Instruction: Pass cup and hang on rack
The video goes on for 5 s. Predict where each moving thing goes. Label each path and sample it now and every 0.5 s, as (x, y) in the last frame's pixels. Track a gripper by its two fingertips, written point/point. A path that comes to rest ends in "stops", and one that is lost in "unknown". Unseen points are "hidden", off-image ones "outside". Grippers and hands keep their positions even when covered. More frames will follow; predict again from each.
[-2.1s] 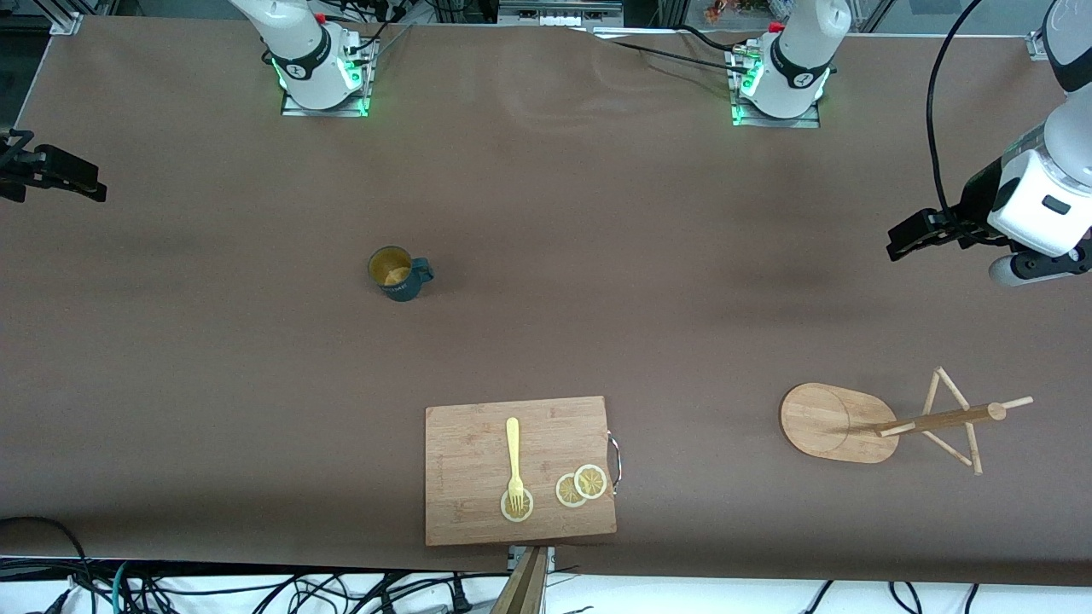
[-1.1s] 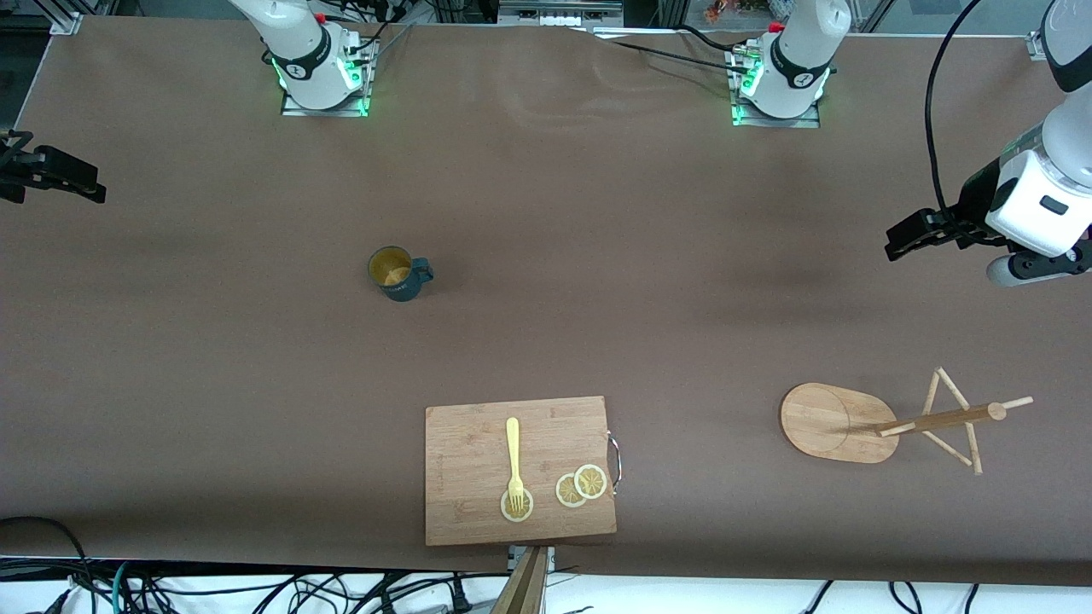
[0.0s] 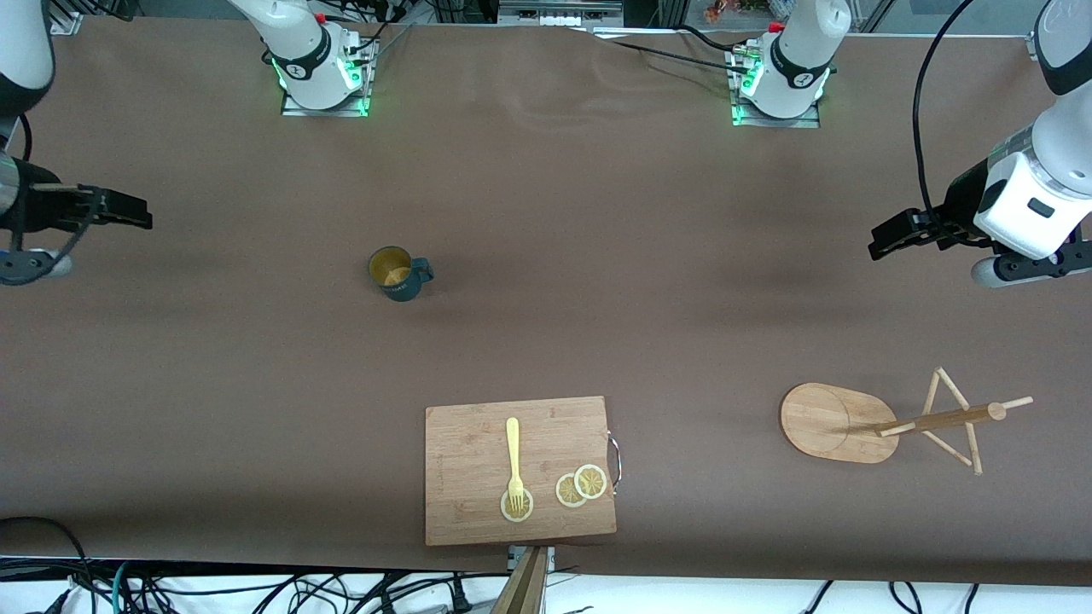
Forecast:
teal mug with yellow interior: (398, 273) (398, 273) (398, 273) (398, 273) (398, 273) (398, 273) (401, 273) (419, 281) (482, 301) (586, 283) (637, 250)
robot's left gripper: (873, 252)/(934, 243) (879, 254)/(940, 243) (880, 254)/(940, 243) (878, 257)/(939, 246) (902, 259)/(966, 245) (906, 219)/(969, 207) (893, 196)/(953, 199) (891, 197)/(937, 220) (899, 197)/(922, 236) (860, 216)/(860, 263) (804, 227)/(793, 275)
robot's right gripper: (79, 225)/(147, 222) (128, 242)/(191, 236) (230, 276)/(285, 266) (288, 281)/(340, 274) (321, 272)/(370, 267) (342, 269)/(389, 266) (355, 269)/(385, 267) (388, 268)/(391, 268) (460, 293)/(463, 294) (564, 277)/(566, 278) (621, 232)/(623, 233)

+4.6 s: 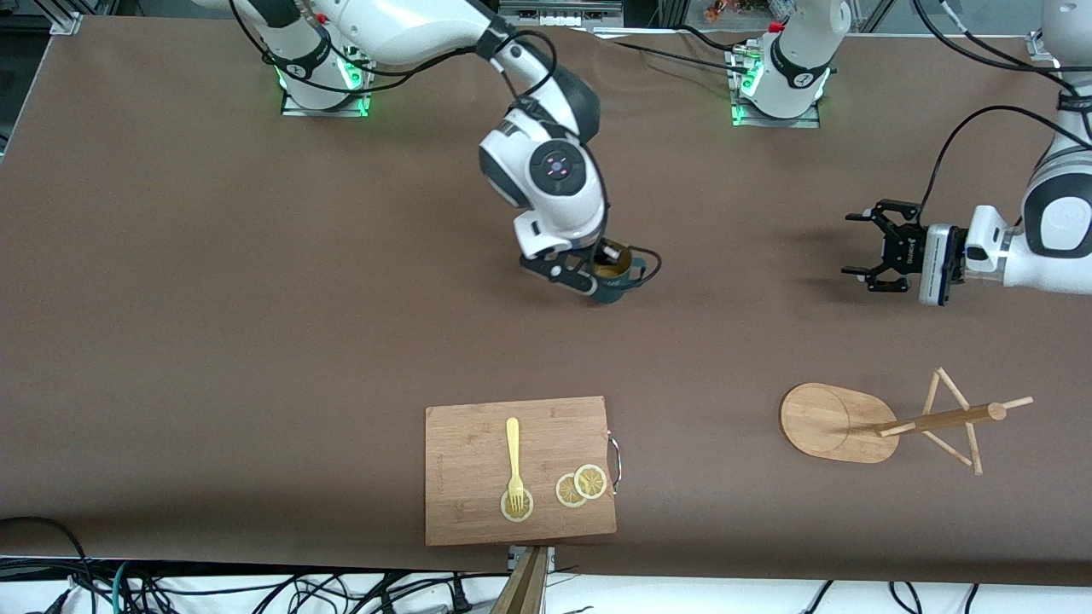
teal mug with yellow interior: (614, 273) (646, 241) (646, 240) (645, 239) (645, 239) (644, 238) (639, 235) (650, 238) (703, 247) (770, 255) (837, 264)
robot's left gripper: (847, 219)/(844, 267) (786, 230)/(773, 277) (751, 238)/(738, 283) (711, 240)/(699, 284) (679, 235)/(667, 278) (668, 240)/(661, 264) (656, 226)/(649, 246) (660, 236)/(657, 245) (722, 243)/(720, 252) (788, 238)/(784, 248) (865, 240)/(860, 250)
robot's right gripper: (589, 260)/(591, 261) (627, 229)/(630, 230) (628, 222)/(634, 225) (608, 214)/(644, 230) (509, 234)/(562, 242) (330, 291)/(387, 291) (162, 290)/(226, 291) (72, 234)/(142, 240) (25, 178)/(102, 188) (31, 169)/(108, 173) (35, 179)/(111, 182)

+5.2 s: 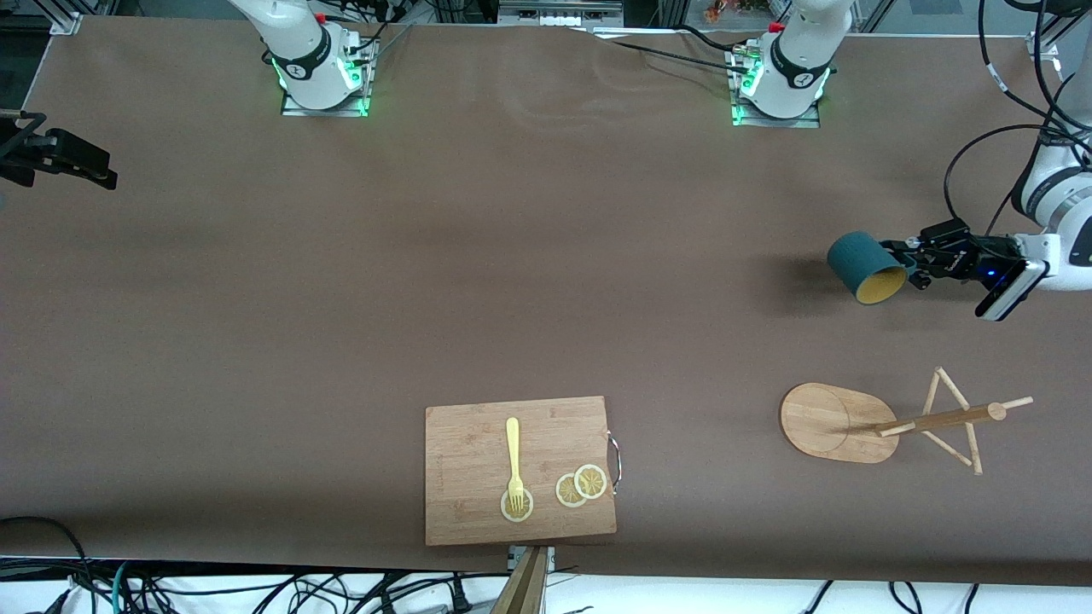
teal mug with yellow interior: (867, 268) (920, 277) (934, 299) (934, 322) (938, 343) (941, 363) (942, 375) (941, 379) (932, 380) stops
robot's left gripper: (890, 247)/(884, 255) (950, 254)/(942, 259) (968, 275)/(959, 277) (962, 300)/(953, 300) (967, 322)/(958, 322) (971, 341)/(962, 340) (972, 355)/(964, 354) (975, 358)/(966, 357) (1001, 370)/(975, 367) (1015, 344)/(990, 340) (1048, 280)/(1070, 289)

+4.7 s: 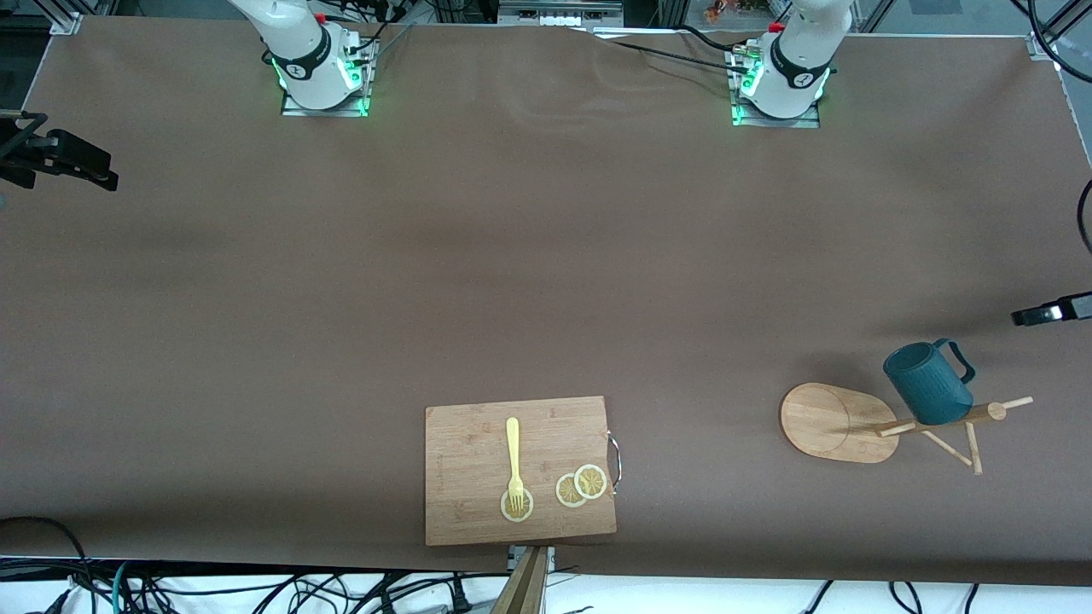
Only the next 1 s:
robot's left gripper: (1022, 319)/(1013, 319) (1029, 255)/(1076, 273) (949, 225)/(1020, 242)

